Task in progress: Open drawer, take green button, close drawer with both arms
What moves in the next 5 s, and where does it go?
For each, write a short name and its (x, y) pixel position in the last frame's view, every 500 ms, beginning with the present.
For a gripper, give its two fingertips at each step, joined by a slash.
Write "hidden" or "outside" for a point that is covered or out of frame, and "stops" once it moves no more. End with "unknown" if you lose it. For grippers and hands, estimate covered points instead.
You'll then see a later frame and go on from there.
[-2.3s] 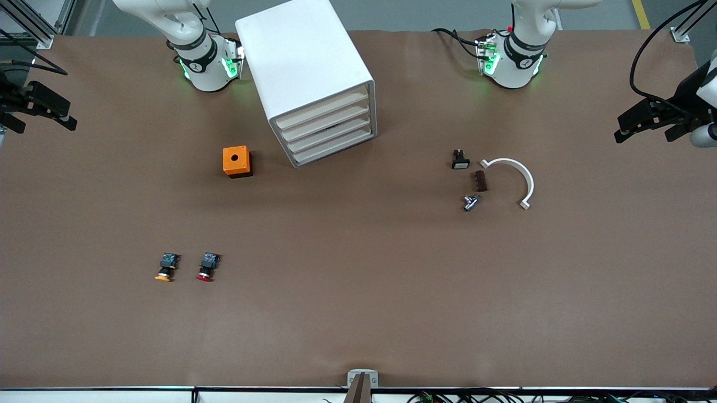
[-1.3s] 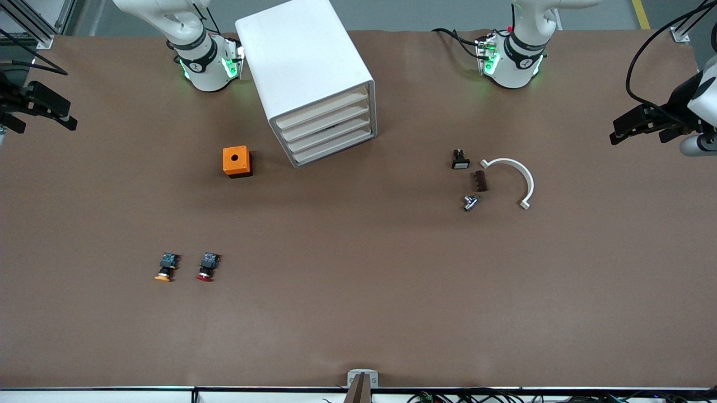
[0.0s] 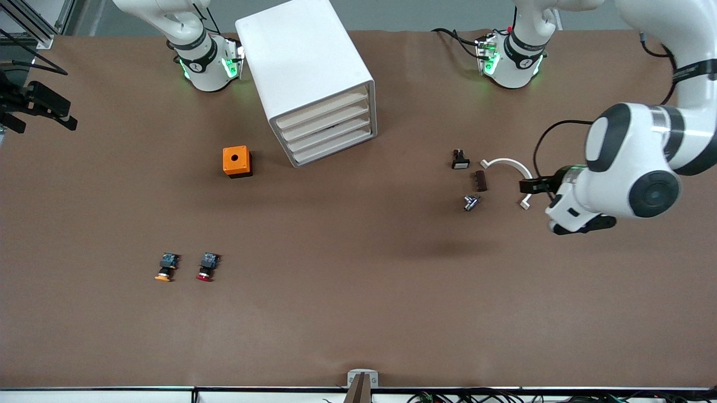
white drawer: (317, 112) (317, 112) (317, 112) (317, 112) (317, 112) (317, 112) (317, 112) (317, 112) (320, 119) (326, 132) (330, 142)
robot's left gripper: (524, 183)/(560, 177) (453, 174)/(480, 152) (409, 178)/(421, 148) (383, 172)/(387, 147) (363, 152)/(364, 134) (355, 134)/(354, 123) (352, 122)/(352, 115) (352, 117)/(351, 115) (356, 123)/(355, 122) (364, 151)/(364, 149) (368, 165)/(367, 156)
robot's right gripper: (26, 129)/(74, 126) (26, 129)/(74, 126) (26, 129)/(74, 126) (26, 129)/(74, 126) (19, 128)/(68, 127) (23, 128)/(72, 126) (23, 128)/(71, 126) (25, 134)/(73, 132) (56, 176)/(97, 176) (92, 174)/(129, 185) (199, 165)/(231, 184)

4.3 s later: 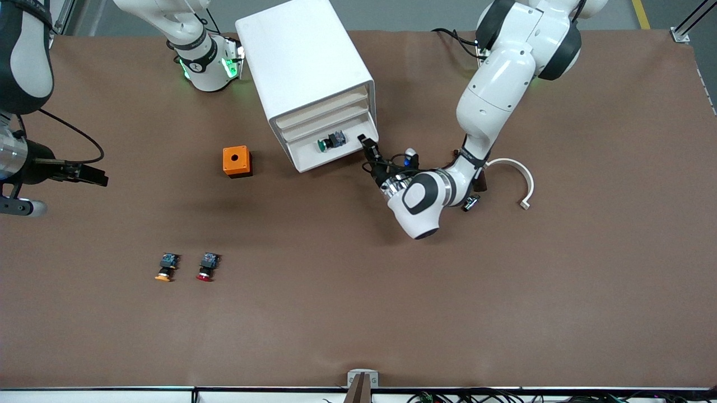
green push button: (332, 141) (336, 152) (341, 162) (341, 162) (341, 162) (341, 162) (341, 162) (332, 170) (294, 198) (253, 234) (252, 249)
white drawer: (324, 128) (328, 138) stops
robot's left gripper: (359, 137)/(359, 136) (368, 160)/(367, 157) (369, 177)/(370, 158) (376, 204)/(391, 177) (398, 222)/(417, 198) (398, 244)/(421, 223) (384, 228)/(409, 210) (380, 216)/(404, 198) (376, 210)/(401, 194) (359, 195)/(385, 181) (344, 185)/(369, 172)
robot's right gripper: (65, 177)/(105, 182) (151, 168)/(185, 184) (248, 162)/(276, 182) (294, 160)/(318, 181) (320, 154)/(342, 174) (330, 154)/(350, 174) (339, 152)/(353, 166) (335, 156)/(345, 165) (276, 197)/(290, 202) (250, 232)/(264, 235) (245, 249)/(258, 249)

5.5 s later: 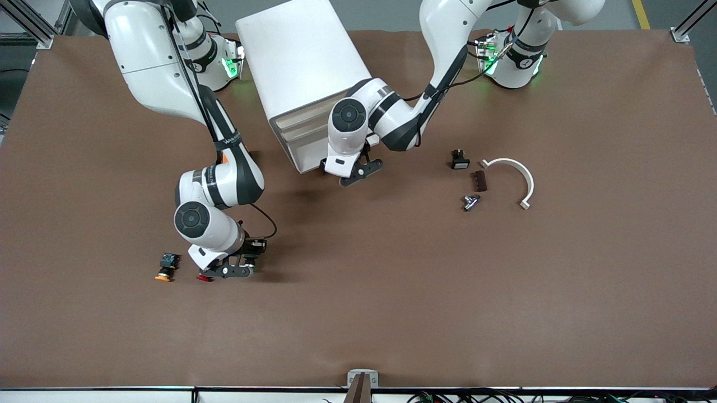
white drawer: (324, 128) (318, 115) stops
robot's left gripper: (331, 169)/(356, 156) (321, 158)/(345, 143) (319, 155)/(341, 139) (317, 156)/(341, 142) (336, 179)/(362, 164) (409, 186)/(440, 168) (499, 186)/(533, 170) (575, 175)/(611, 165) (576, 174)/(616, 165) (576, 155)/(617, 148) (579, 151)/(621, 143)
robot's right gripper: (245, 251)/(258, 251) (239, 259)/(257, 259) (225, 258)/(256, 257) (163, 236)/(200, 234) (73, 194)/(114, 194) (36, 180)/(83, 181) (42, 174)/(89, 175) (16, 146)/(63, 148) (10, 139)/(56, 140) (5, 130)/(52, 131) (14, 128)/(61, 127)

